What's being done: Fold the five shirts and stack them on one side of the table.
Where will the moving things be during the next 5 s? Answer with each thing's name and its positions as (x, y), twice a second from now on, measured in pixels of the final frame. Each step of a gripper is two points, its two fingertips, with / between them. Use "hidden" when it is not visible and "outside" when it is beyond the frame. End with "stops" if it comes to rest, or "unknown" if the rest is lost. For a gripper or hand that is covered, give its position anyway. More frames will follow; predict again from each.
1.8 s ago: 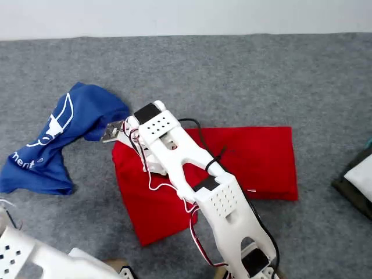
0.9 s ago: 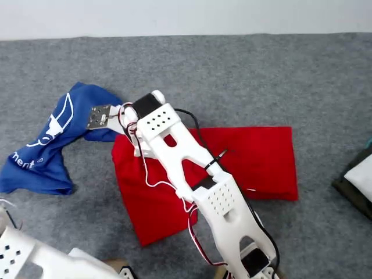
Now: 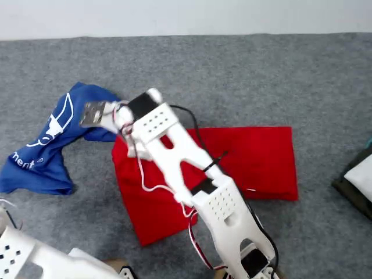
red shirt: (198, 176) (198, 176) (198, 176) (198, 176) (198, 176) (198, 176) (198, 176) (199, 177) (205, 170) (206, 168) (207, 165)
right gripper: (142, 149)/(148, 135) (130, 170)/(137, 155) (132, 175)/(138, 160) (157, 177)/(164, 162) (179, 222)/(183, 206) (177, 232)/(178, 221) (176, 229)/(176, 224) (174, 222)/(176, 217) (177, 185)/(178, 180) (182, 170)/(183, 165) (186, 155)/(189, 150)

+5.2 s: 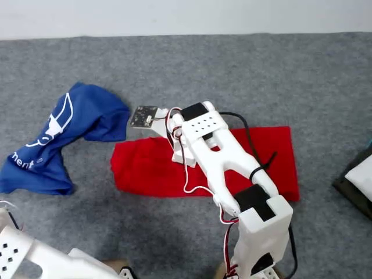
red shirt: (208, 164) (208, 164) (208, 164) (208, 164) (208, 164) (208, 164) (211, 165) (225, 167) (237, 167) (223, 166) (203, 165)
right gripper: (188, 149)/(191, 144) (177, 153)/(184, 142) (205, 146)/(215, 137) (253, 135)/(269, 132) (273, 151)/(290, 154) (279, 159)/(294, 162) (292, 163)/(298, 164) (311, 164)/(315, 166) (315, 156)/(319, 158) (273, 140)/(278, 140) (221, 138)/(226, 136)

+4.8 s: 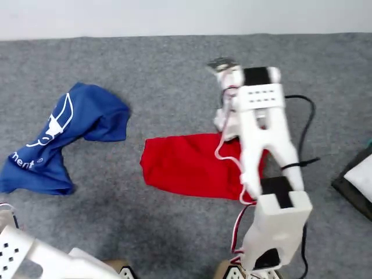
red shirt: (208, 164) (197, 165) (189, 164) (187, 160) (188, 161) (188, 161) (188, 161) (188, 161) (188, 161) (187, 162) (184, 162)
right gripper: (238, 131)/(243, 130) (195, 149)/(200, 146) (163, 156)/(167, 153) (154, 146)/(159, 141) (150, 141)/(160, 131) (166, 142)/(178, 132) (184, 148)/(195, 138) (177, 151)/(187, 141) (173, 153)/(181, 146) (151, 160)/(156, 154) (137, 169)/(140, 163)

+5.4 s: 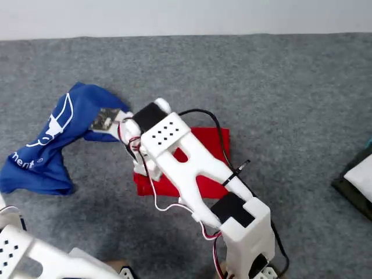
right gripper: (153, 166)/(158, 160) (154, 172)/(159, 166) (155, 178)/(159, 172) (155, 184)/(160, 178) (177, 180)/(183, 176) (200, 176)/(206, 174) (220, 174)/(226, 173) (231, 178)/(237, 178) (224, 162)/(238, 162) (213, 160)/(233, 159) (210, 161)/(231, 159)
left gripper: (10, 231)/(15, 229) (12, 228)/(17, 227) (15, 226)/(20, 224) (17, 224)/(22, 222) stops

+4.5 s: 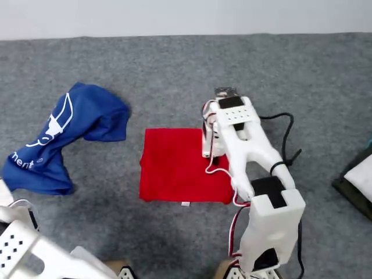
red shirt: (187, 166) (187, 166) (187, 165) (188, 165) (199, 156) (213, 145) (212, 145) stops
right gripper: (213, 160)/(233, 159) (210, 161)/(231, 159) (209, 162)/(227, 160) (212, 162)/(225, 160) (226, 148)/(235, 145) (242, 132)/(249, 126) (240, 132)/(250, 132) (238, 132)/(250, 138) (235, 133)/(250, 144) (228, 140)/(242, 151) (223, 145)/(235, 154)

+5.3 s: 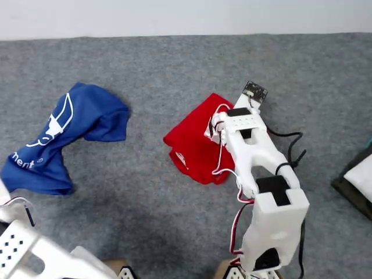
red shirt: (209, 139) (209, 136) (241, 130) (297, 130) (344, 131) (357, 143) (363, 158) (370, 173) (371, 176) stops
right gripper: (224, 142)/(230, 146) (229, 139)/(233, 141) (257, 124)/(261, 127) (307, 123)/(311, 126) (353, 127)/(357, 130) outside outside outside outside outside outside

